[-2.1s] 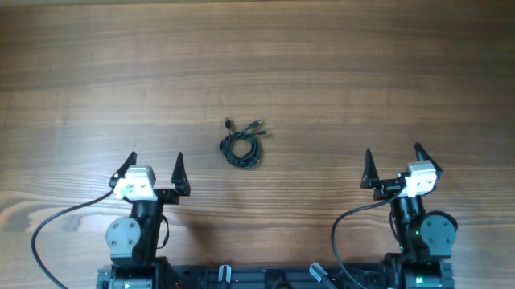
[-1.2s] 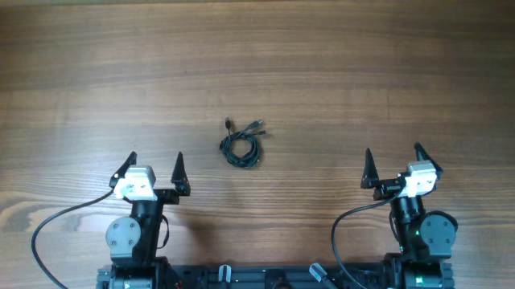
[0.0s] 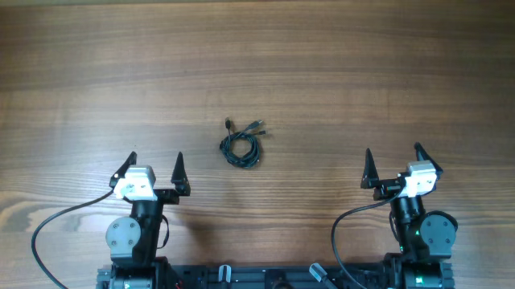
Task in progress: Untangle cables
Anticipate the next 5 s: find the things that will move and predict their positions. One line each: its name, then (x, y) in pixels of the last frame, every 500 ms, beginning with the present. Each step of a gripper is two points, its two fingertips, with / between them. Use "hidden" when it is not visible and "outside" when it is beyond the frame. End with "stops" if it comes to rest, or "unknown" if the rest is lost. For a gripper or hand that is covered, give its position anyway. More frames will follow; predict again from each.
coiled black cable bundle: (242, 147) (242, 147) (242, 147) (242, 147) (242, 146) (240, 144) (243, 141) (245, 138) (251, 138) (257, 140) (264, 145)
robot's left gripper: (136, 153)/(179, 153) (127, 144)/(174, 146) (143, 116)/(185, 121) (221, 118)/(244, 118) (215, 153)/(228, 149) (222, 131)/(222, 131) (226, 131)/(226, 131) (226, 130)/(226, 130) (228, 123)/(228, 123) (218, 117)/(218, 117) (251, 138)/(251, 138)
robot's right gripper: (369, 150)/(414, 144) (369, 150)/(414, 144) (369, 150)/(415, 144) (369, 150)/(415, 145) (369, 150)/(415, 145) (369, 150)/(415, 145) (356, 155)/(401, 141) (335, 189)/(354, 156) (333, 106)/(342, 109) (258, 115)/(272, 132) (268, 107)/(276, 117)

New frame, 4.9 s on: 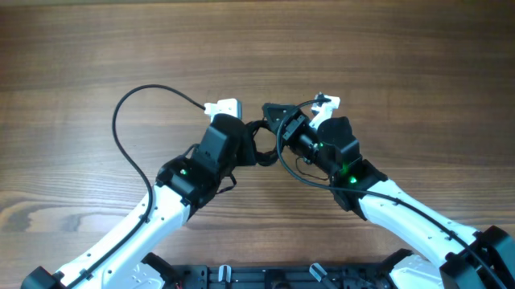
coiled black cable bundle: (262, 142) (270, 154) (264, 146) (258, 138) (254, 131) (254, 130) (262, 136) (270, 142) (268, 148) (268, 154) (267, 157)
robot's left gripper: (248, 134)/(248, 134) (256, 144)/(256, 144) (246, 132)/(246, 132) (267, 131)/(267, 131) (233, 111)/(233, 111) (237, 115)/(237, 115) (239, 119)/(243, 116) (244, 130)/(259, 136) (236, 136)/(249, 143) (235, 147)/(245, 157) (238, 151)/(247, 160)
robot's right gripper: (265, 107)/(276, 120) (272, 112)/(273, 113) (274, 116)/(275, 117) (276, 119)/(278, 122) (268, 115)/(285, 136) (267, 121)/(275, 134) (266, 126)/(267, 127) (279, 128)/(280, 128) (274, 139)/(274, 139) (273, 148)/(273, 148) (272, 149)/(272, 149)

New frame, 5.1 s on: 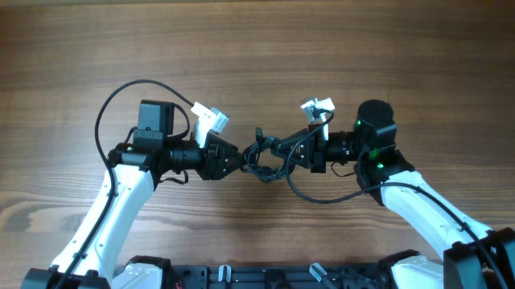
coiled black cable bundle: (266, 157) (266, 150) (263, 145) (264, 144) (264, 144) (264, 146) (266, 143) (230, 108) (245, 112) (250, 112) (254, 111)
robot's left gripper: (238, 150)/(247, 160) (251, 156)/(251, 156) (212, 136)/(228, 127) (235, 126)/(246, 130) (242, 129)/(248, 136) (252, 135)/(256, 142) (255, 136)/(256, 136) (220, 110)/(220, 110) (237, 116)/(237, 116) (238, 116)/(238, 116) (249, 114)/(249, 114)
robot's right gripper: (272, 149)/(272, 149) (272, 145)/(272, 144) (272, 139)/(272, 139) (273, 133)/(273, 133) (273, 135)/(273, 134) (272, 137)/(272, 137) (271, 135)/(274, 133) (262, 130)/(270, 132) (259, 122)/(265, 124) stops

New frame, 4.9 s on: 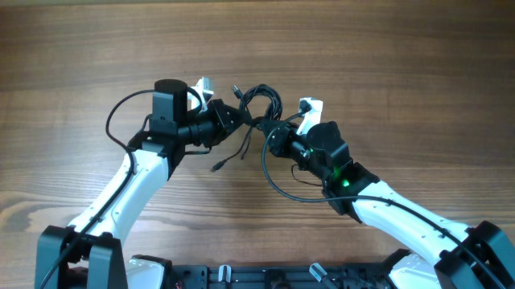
coiled black cable bundle: (257, 112) (245, 106) (233, 101) (246, 97) (258, 96) (261, 97) (261, 99) (261, 101) (250, 98) (239, 95) (241, 95)
robot's left gripper: (248, 116)/(248, 116) (234, 107)/(234, 107) (220, 101)/(221, 101) (242, 94)/(242, 94) (244, 93)/(244, 93) (255, 98)/(256, 98) (237, 91)/(237, 91) (253, 103)/(254, 103) (273, 118)/(273, 118) (235, 97)/(235, 97) (214, 90)/(214, 90)
robot's right gripper: (262, 122)/(265, 122) (261, 125)/(261, 125) (273, 127)/(287, 133) (242, 133)/(256, 132) (250, 123)/(264, 122) (248, 124)/(257, 124) (261, 128)/(261, 128) (267, 111)/(267, 111) (273, 101)/(275, 104) (270, 94)/(279, 111) (243, 122)/(254, 137)

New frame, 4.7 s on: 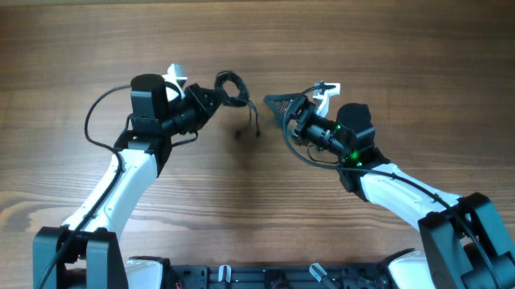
coiled black cable bundle: (235, 94) (244, 96) (254, 98) (262, 100) (256, 95) (244, 79) (248, 79) (252, 87) (253, 92) (257, 100) (264, 108)
robot's left gripper: (223, 94)/(223, 94) (215, 91)/(215, 90) (229, 96)/(229, 96) (242, 101)/(242, 101) (265, 110)/(265, 110) (226, 60)/(226, 60) (237, 75)/(237, 75) (242, 85)/(242, 85) (242, 84)/(242, 84) (241, 83)/(241, 83) (247, 110)/(247, 110)
robot's right gripper: (266, 99)/(275, 116) (240, 131)/(252, 157) (254, 116)/(258, 148) (263, 110)/(263, 143) (268, 117)/(265, 137) (280, 124)/(282, 130) (309, 85)/(323, 101) (270, 122)/(282, 111) (261, 119)/(270, 111) (266, 119)/(267, 119) (295, 109)/(295, 109)

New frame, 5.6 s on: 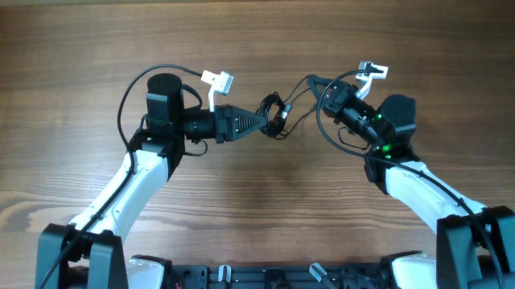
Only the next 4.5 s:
coiled black cable bundle: (278, 114) (264, 105) (262, 101) (250, 96) (262, 92) (271, 88) (252, 86) (254, 93) (262, 97) (276, 107)
robot's left gripper: (265, 121)/(265, 121) (259, 100)/(259, 100) (266, 95)/(266, 95) (236, 78)/(236, 77) (251, 90)/(251, 90) (244, 68)/(244, 68) (242, 98)/(242, 98) (243, 103)/(243, 103) (244, 103)/(244, 103) (272, 117)/(272, 117)
robot's right gripper: (310, 78)/(310, 78) (272, 101)/(273, 101) (270, 102)/(274, 105) (262, 119)/(278, 132) (240, 128)/(260, 130) (246, 127)/(274, 130) (295, 101)/(298, 101) (268, 113)/(269, 113) (265, 116)/(265, 116) (271, 105)/(271, 105)

